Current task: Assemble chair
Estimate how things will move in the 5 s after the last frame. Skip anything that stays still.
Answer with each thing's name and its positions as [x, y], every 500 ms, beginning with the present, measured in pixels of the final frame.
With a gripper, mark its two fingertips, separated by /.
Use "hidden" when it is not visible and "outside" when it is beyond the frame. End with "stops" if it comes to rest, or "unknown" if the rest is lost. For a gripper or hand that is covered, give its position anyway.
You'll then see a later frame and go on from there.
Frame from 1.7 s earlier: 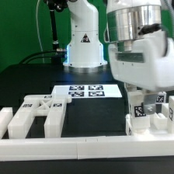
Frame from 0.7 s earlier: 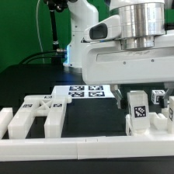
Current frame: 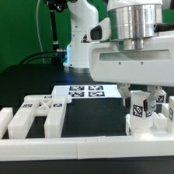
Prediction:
gripper: [133, 107]/[146, 110] [135, 107]/[135, 112] [131, 107]/[147, 112] [126, 105]/[156, 108] [125, 110]/[160, 109] [134, 110]/[149, 110] [137, 108]/[141, 112] [133, 106]/[150, 114] [124, 109]/[155, 111] [129, 111]/[159, 111] [134, 110]/[148, 112]

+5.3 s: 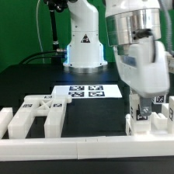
white chair leg: [140, 114] [141, 115] [141, 115] [141, 115] [140, 116] [141, 116] [141, 116] [141, 116] [141, 116] [142, 117] [142, 117]
gripper: [140, 109]/[145, 113] [142, 108]/[147, 115] [129, 110]/[158, 114] [125, 111]/[161, 112] [133, 111]/[147, 113] [139, 110]/[139, 115] [137, 108]/[154, 115] [127, 110]/[157, 113] [127, 112]/[159, 112] [134, 112]/[149, 113] [139, 110]/[143, 115]

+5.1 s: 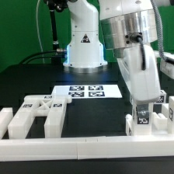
white chair leg: [142, 117] [141, 116] [141, 116] [141, 116] [141, 116] [141, 115] [138, 115] stops
gripper: [140, 110]/[143, 115] [143, 109]/[139, 115] [144, 106]/[148, 116] [138, 108]/[158, 115] [133, 108]/[163, 113] [142, 108]/[152, 112] [147, 109]/[147, 115] [146, 108]/[145, 116] [160, 79]/[165, 87] [160, 80]/[165, 88] [154, 74]/[168, 80]

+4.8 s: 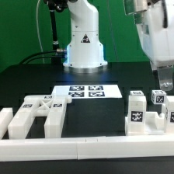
white chair leg: [137, 115] [137, 115] [137, 115] [137, 115] [137, 115] [137, 115] [137, 115] [138, 114] [138, 114] [131, 108] [127, 101]
white chair seat: [150, 127] [150, 127] [150, 127] [150, 127] [150, 127] [150, 127] [150, 127] [149, 127] [149, 127] [145, 121] [142, 112]
gripper: [157, 78]/[166, 86] [151, 72]/[172, 76] [134, 83]/[166, 84] [119, 93]/[153, 93] [115, 95]/[149, 95] [109, 110]/[143, 111] [112, 127]/[145, 129] [121, 127]/[137, 128] [121, 127]/[137, 128] [121, 127]/[137, 128] [111, 104]/[126, 104]

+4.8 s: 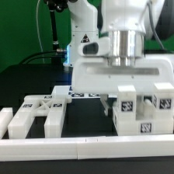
white chair leg: [127, 104] [127, 98] [126, 98] [123, 110] [120, 119] [104, 119] [98, 123] [95, 125] stops
white chair seat: [141, 116] [142, 105] [140, 99] [135, 101] [132, 106] [118, 106] [113, 106] stops
gripper: [113, 117]/[129, 118] [111, 99]/[127, 99] [113, 90]/[128, 92] [106, 90]/[120, 91] [106, 95]/[121, 98] [90, 95]/[105, 98] [88, 97]/[103, 100] [80, 96]/[108, 101] [79, 96]/[109, 101] [76, 93]/[107, 98] [69, 73]/[105, 76]

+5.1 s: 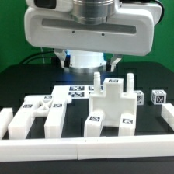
white chair leg: [94, 125] [94, 125] [94, 125] [94, 125] [93, 120] [92, 120] stops
white chair back: [40, 114] [40, 114] [40, 114] [40, 114] [40, 114] [40, 114] [40, 114] [40, 114] [38, 100] [36, 87] [44, 76]
gripper: [70, 66]/[105, 69] [64, 74]/[99, 74] [34, 89]/[68, 87] [36, 93]/[69, 92] [34, 106]/[64, 107] [41, 113]/[71, 113] [45, 114]/[64, 114] [48, 114]/[61, 114] [47, 106]/[60, 106] [47, 79]/[60, 79] [55, 68]/[68, 68]

